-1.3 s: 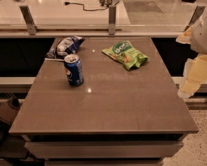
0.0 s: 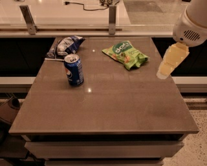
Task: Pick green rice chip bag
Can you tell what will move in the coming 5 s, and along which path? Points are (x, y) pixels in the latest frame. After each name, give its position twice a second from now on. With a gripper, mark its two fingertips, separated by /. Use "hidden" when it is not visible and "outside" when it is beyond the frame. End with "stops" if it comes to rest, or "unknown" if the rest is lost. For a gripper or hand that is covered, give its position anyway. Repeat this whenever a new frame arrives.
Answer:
green rice chip bag: (126, 55) (126, 55) (126, 55) (126, 55) (126, 55) (126, 55) (125, 54) (124, 54) (123, 54) (122, 53) (121, 53)
robot gripper: (161, 77)/(165, 58) (152, 71)/(158, 58) (149, 69)/(155, 58) (143, 68)/(149, 55) (138, 66)/(144, 53) (129, 67)/(136, 52) (121, 67)/(129, 51) (117, 67)/(125, 52) (117, 65)/(124, 54) (118, 63)/(123, 56) (120, 62)/(122, 58)

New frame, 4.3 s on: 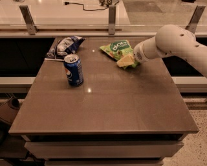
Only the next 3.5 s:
green rice chip bag: (122, 54) (122, 53) (121, 53) (121, 52) (122, 47) (121, 43) (120, 38) (119, 34)
robot gripper: (118, 64)/(123, 56) (119, 62)/(122, 57) (120, 62)/(122, 58) (120, 60)/(122, 56) (121, 56)/(123, 52) (120, 52)/(123, 48) (120, 47)/(122, 43) (119, 44)/(122, 40)

